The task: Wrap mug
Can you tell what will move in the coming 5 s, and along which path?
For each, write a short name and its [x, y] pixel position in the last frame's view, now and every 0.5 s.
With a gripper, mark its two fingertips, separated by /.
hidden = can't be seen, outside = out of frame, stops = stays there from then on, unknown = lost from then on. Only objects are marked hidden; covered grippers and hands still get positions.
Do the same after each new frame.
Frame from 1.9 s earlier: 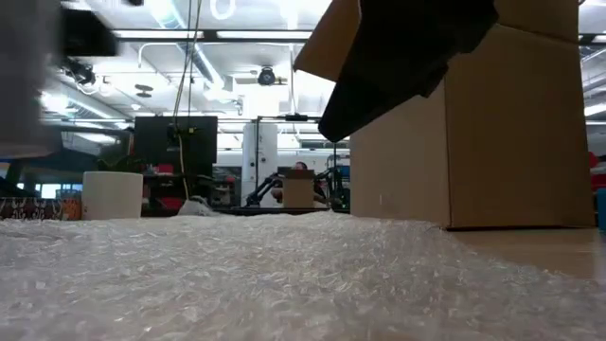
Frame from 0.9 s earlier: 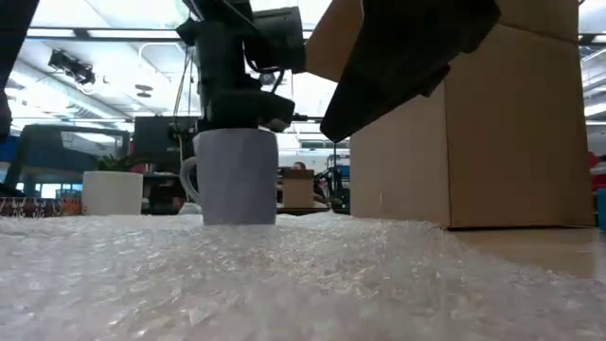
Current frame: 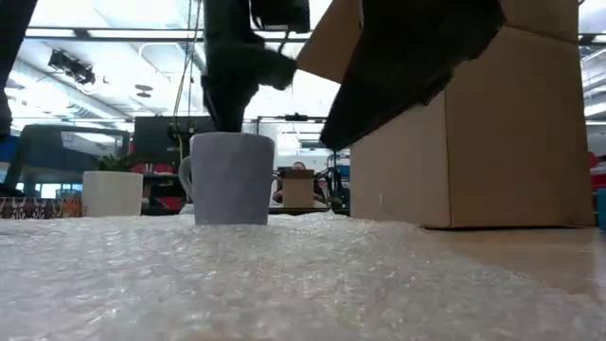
grey mug: [229, 178] [230, 180] [239, 182] [267, 178] [290, 176] [290, 177] [273, 176] [261, 176] [258, 176] stops
bubble wrap sheet: [256, 267] [227, 265] [279, 260] [327, 245] [357, 233] [327, 234] [303, 232] [291, 232] [288, 234] stops
left gripper: [226, 138]/[234, 145] [202, 74]/[207, 78] [176, 90]/[184, 91] [170, 158]/[181, 158] [160, 215]/[172, 213] [127, 224]/[140, 222] [71, 233]/[89, 230] [61, 229]/[82, 225] [92, 216]/[113, 211] [123, 203]/[143, 197] [122, 201]/[143, 198]
right gripper: [322, 139]/[336, 151] [299, 279]/[322, 295] [476, 261]/[511, 274] [548, 245]/[564, 254] [604, 232]/[604, 239] [604, 229]/[604, 236] [604, 210]/[604, 219] [604, 198]/[604, 207] [604, 196]/[604, 205] [604, 194]/[604, 204] [604, 188]/[604, 198]

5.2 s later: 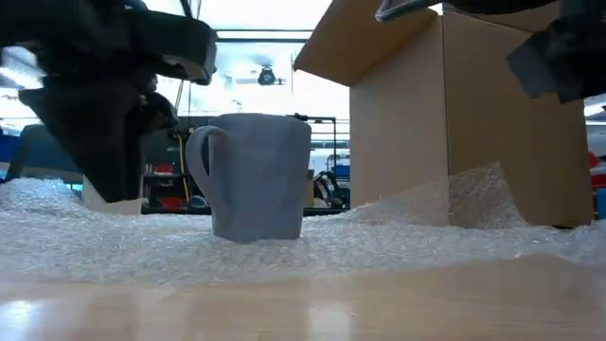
bubble wrap sheet: [284, 237] [284, 237] [272, 220] [260, 204] [248, 189] [237, 177] [239, 165] [244, 163] [242, 160] [241, 159] [230, 158]
left gripper: [112, 202]/[135, 199] [4, 200]/[21, 203] [57, 187]/[73, 184] [111, 175]/[124, 166] [152, 154]/[165, 141] [147, 123]/[163, 111] outside outside outside [286, 9]/[293, 1] outside
right gripper: [604, 185]/[604, 194] [604, 218]/[604, 227] [488, 165]/[490, 174] [369, 113]/[374, 120] [266, 64]/[273, 71] [239, 45]/[247, 52] outside outside outside outside outside

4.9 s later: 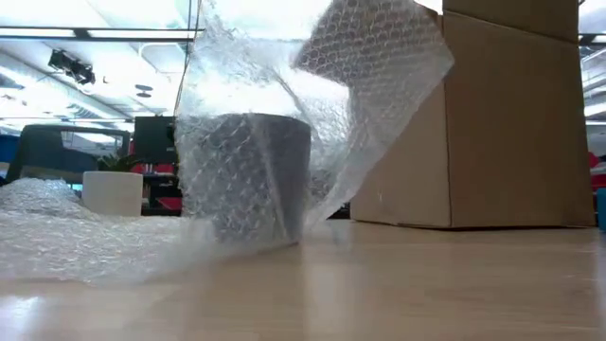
grey mug: [255, 177] [253, 177] [251, 177] [240, 175] [238, 174] [238, 174] [235, 174] [228, 173] [222, 172] stops
bubble wrap sheet: [235, 157] [213, 160] [203, 163] [196, 143] [207, 137] [208, 140] [191, 145] [177, 142] [167, 140] [173, 139] [174, 140]
right gripper: outside [476, 19]/[487, 25] [378, 14]/[393, 27] outside outside outside [396, 91]/[404, 99] [325, 81]/[333, 92] [263, 67]/[271, 80] [240, 48]/[250, 59] [237, 71]/[247, 82]

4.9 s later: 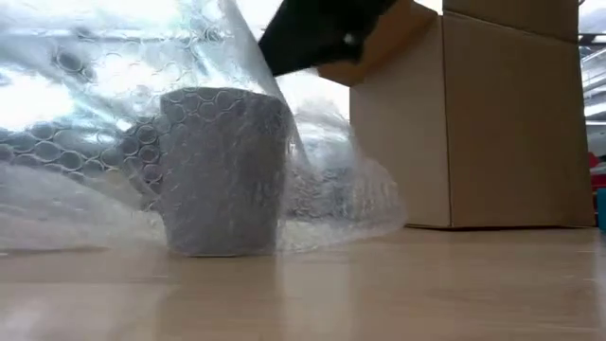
bubble wrap sheet: [174, 140] [173, 140] [173, 141] [174, 140] [175, 139] [177, 140] [185, 144] [198, 157] [205, 157] [206, 151] [195, 140]
left gripper: outside outside outside outside outside outside outside [227, 86]/[244, 75] [235, 70]/[249, 58] [224, 53]/[237, 41] outside
right gripper: [237, 72]/[247, 83] [237, 66]/[248, 78] [213, 57]/[225, 72] [185, 28]/[200, 52] [195, 17]/[208, 39] [224, 25]/[232, 37] [252, 25]/[261, 38] [273, 14]/[280, 31] [273, 31]/[282, 45] [259, 48]/[271, 61] [240, 56]/[252, 69]

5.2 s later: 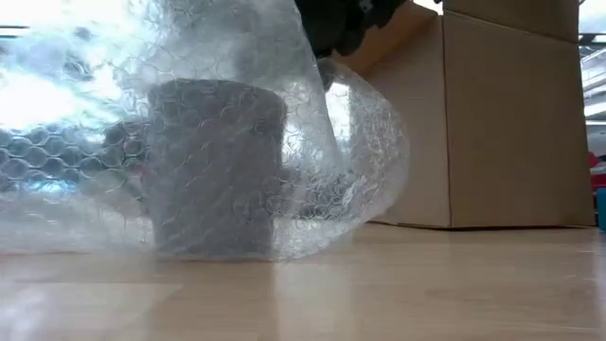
grey mug: [211, 170] [211, 170] [211, 170] [211, 170] [210, 170] [203, 155] [209, 160] stops
bubble wrap sheet: [188, 134] [186, 133] [184, 133] [178, 135] [173, 137] [199, 127] [202, 138] [203, 143] [205, 144] stops
right gripper: [231, 60]/[243, 73] [245, 4]/[255, 16] [304, 7]/[312, 18] [290, 10]/[300, 22] [276, 13]/[289, 27] [298, 46]/[314, 59] [263, 28]/[277, 43] [234, 38]/[247, 53] [214, 58]/[227, 75] [211, 43]/[229, 69] [210, 33]/[229, 66]

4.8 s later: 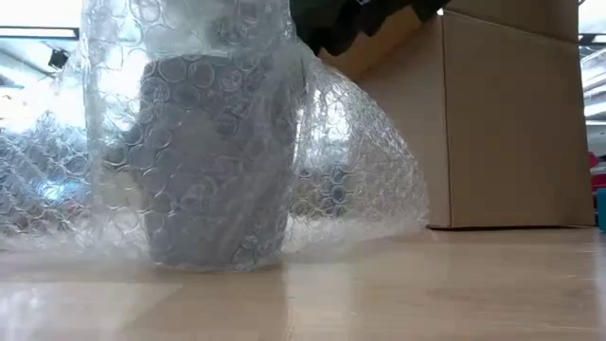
grey mug: [212, 162] [212, 162] [213, 162] [214, 162] [215, 162] [215, 162] [217, 162] [220, 162] [224, 162] [288, 158] [339, 155]
bubble wrap sheet: [205, 148] [210, 150] [215, 153] [219, 155] [223, 155] [223, 155] [223, 156] [231, 156] [239, 157] [317, 165] [381, 170]
left gripper: outside outside outside [208, 68]/[228, 59] [208, 81]/[226, 70] [205, 88]/[224, 78] [208, 91]/[227, 80] [208, 22]/[226, 7] [4, 87]/[19, 76] [148, 108]/[161, 97] [263, 124]/[276, 115]
right gripper: [210, 33]/[229, 66] outside outside outside outside outside [232, 59]/[252, 73] [231, 74]/[251, 86] [236, 76]/[256, 88] [292, 99]/[311, 108] [336, 117]/[356, 123]

